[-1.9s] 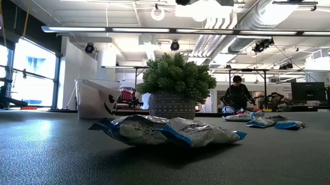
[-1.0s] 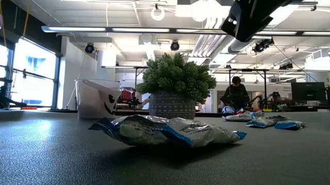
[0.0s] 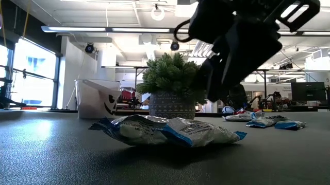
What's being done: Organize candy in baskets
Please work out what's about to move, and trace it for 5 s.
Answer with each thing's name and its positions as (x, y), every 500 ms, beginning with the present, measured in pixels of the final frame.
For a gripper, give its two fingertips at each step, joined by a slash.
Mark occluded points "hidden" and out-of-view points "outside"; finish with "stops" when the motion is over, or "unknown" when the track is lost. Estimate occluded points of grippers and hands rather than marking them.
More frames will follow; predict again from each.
silver and blue Hershey's candy bar: (200, 133) (196, 133) (189, 131) (186, 129) hidden hidden hidden hidden hidden hidden hidden
black robot gripper: (212, 102)/(194, 91) (208, 121)/(195, 115) (206, 135)/(187, 131) (202, 139)/(187, 133) outside outside outside outside outside outside (294, 31)/(289, 27)

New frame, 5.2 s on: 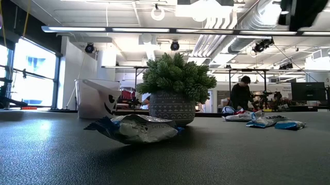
silver and blue Hershey's candy bar: (135, 129) (135, 129) (135, 129) (135, 129) (135, 129) (135, 129) (134, 128) (131, 72) (130, 30) hidden hidden
black robot gripper: (294, 31)/(289, 27) (200, 74)/(197, 69) (182, 86)/(172, 83) (164, 98)/(147, 97) (165, 116)/(144, 112) (173, 128)/(153, 123) (173, 130)/(161, 126) (169, 86)/(161, 86) (166, 53)/(160, 55) outside outside

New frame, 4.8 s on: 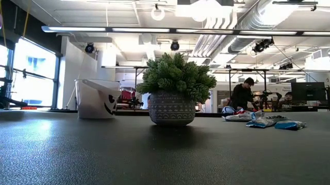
black robot gripper: outside outside outside outside (296, 39)/(295, 37) (281, 70)/(279, 68) (266, 101)/(263, 99) (270, 106)/(265, 104) (275, 110)/(267, 109) (272, 122)/(268, 120) (274, 123)/(271, 121)

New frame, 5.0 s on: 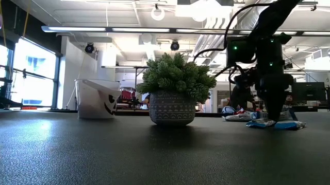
silver and blue Hershey's candy bar: (275, 116) (284, 71) (292, 20) hidden hidden hidden hidden hidden hidden hidden hidden
black robot gripper: (274, 123)/(271, 121) (278, 77)/(276, 75) (284, 26)/(283, 24) outside outside outside outside (266, 71)/(253, 72) (285, 77)/(272, 78) (289, 89)/(282, 89) (306, 110)/(292, 109)

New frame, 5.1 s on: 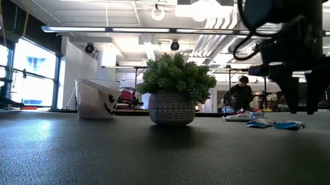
silver and blue Hershey's candy bar: (290, 125) (289, 125) (292, 104) (294, 84) (295, 71) hidden hidden hidden hidden hidden hidden
black robot gripper: (310, 115)/(293, 114) (298, 126)/(285, 124) (298, 105)/(287, 103) (298, 84)/(290, 82) (299, 71)/(291, 70) outside outside outside outside (259, 75)/(252, 75) (272, 112)/(261, 111)

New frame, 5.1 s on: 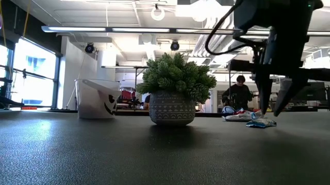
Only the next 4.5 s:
silver and blue Hershey's candy bar: (261, 123) (261, 123) (262, 123) (263, 121) (252, 95) (264, 16) hidden hidden hidden hidden
black robot gripper: (275, 116)/(263, 115) (275, 117)/(255, 113) (272, 122)/(255, 120) (269, 122)/(257, 121) (256, 98)/(247, 96) (259, 20)/(253, 16) outside outside outside (260, 80)/(255, 77)

